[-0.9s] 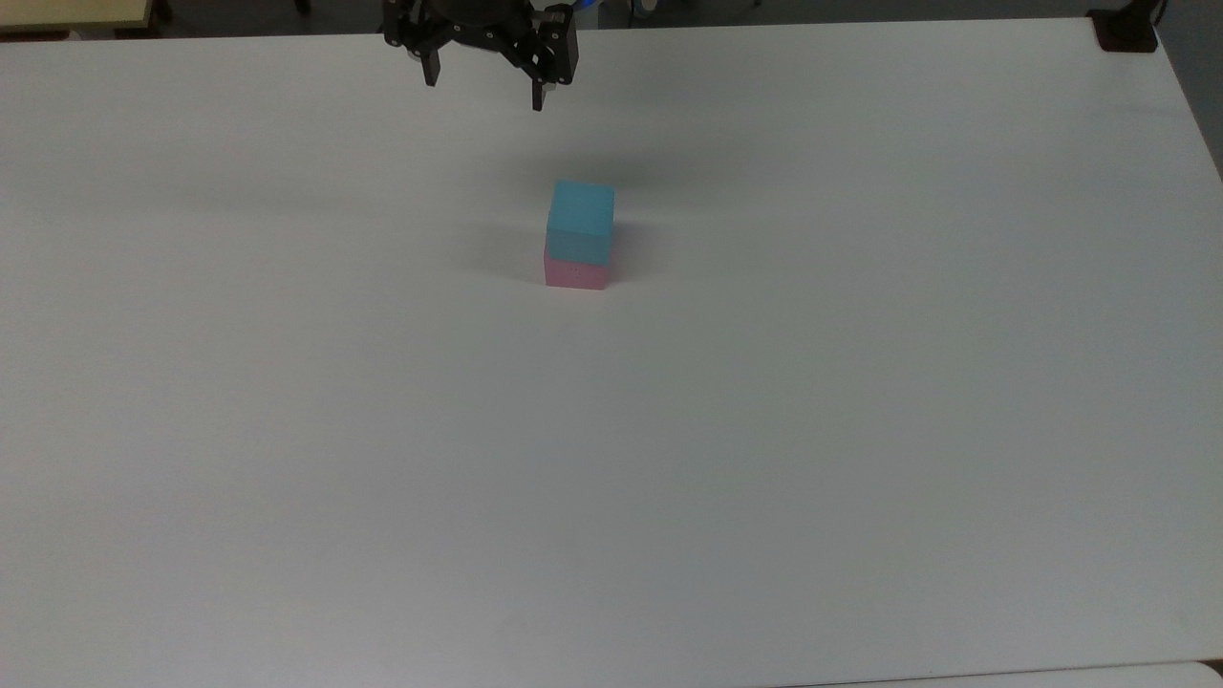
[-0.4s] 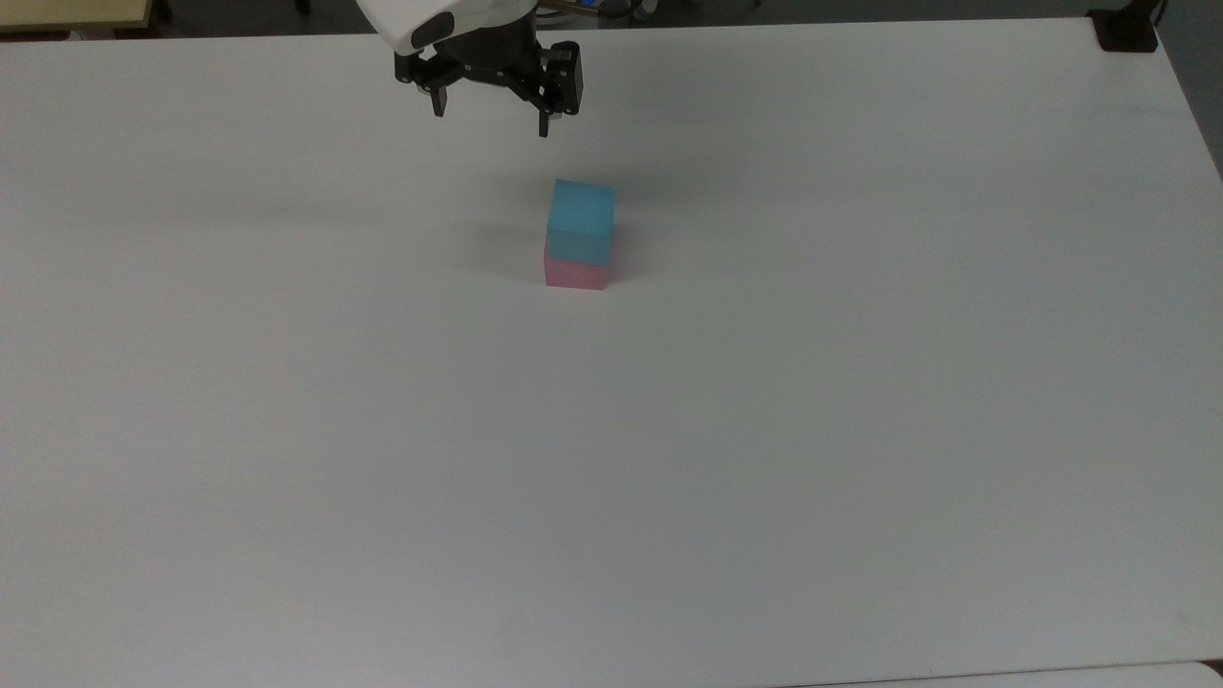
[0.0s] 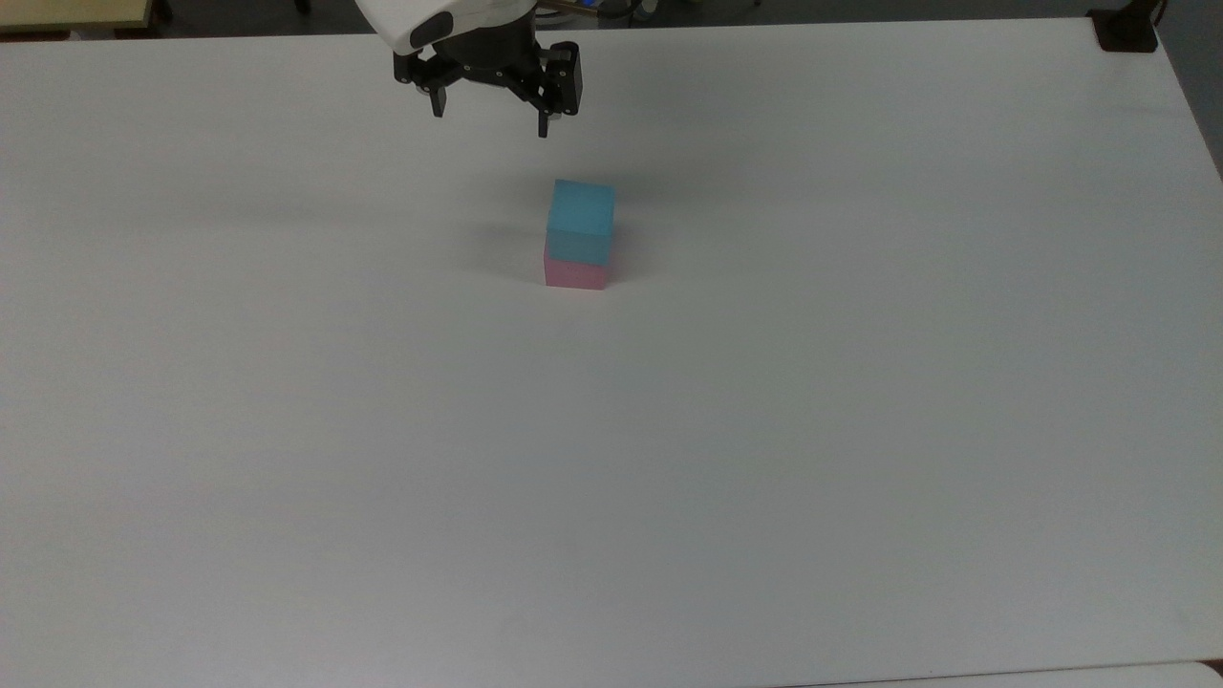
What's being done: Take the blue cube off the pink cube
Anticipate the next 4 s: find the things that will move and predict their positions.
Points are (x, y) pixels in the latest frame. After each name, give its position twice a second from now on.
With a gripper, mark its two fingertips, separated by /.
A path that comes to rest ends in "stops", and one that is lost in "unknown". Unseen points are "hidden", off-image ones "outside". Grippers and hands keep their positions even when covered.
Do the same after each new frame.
blue cube: (581, 222) (581, 222) (581, 222) (585, 223) (583, 225) (561, 256) (545, 323) (547, 360) (545, 363)
gripper: (443, 111)/(536, 129) (492, 163)/(582, 176) (523, 203)/(608, 217) (531, 205)/(615, 218) (560, 225)/(613, 232) (524, 239)/(580, 250) (520, 336)/(573, 346) (505, 349)/(587, 365) (443, 225)/(535, 247)

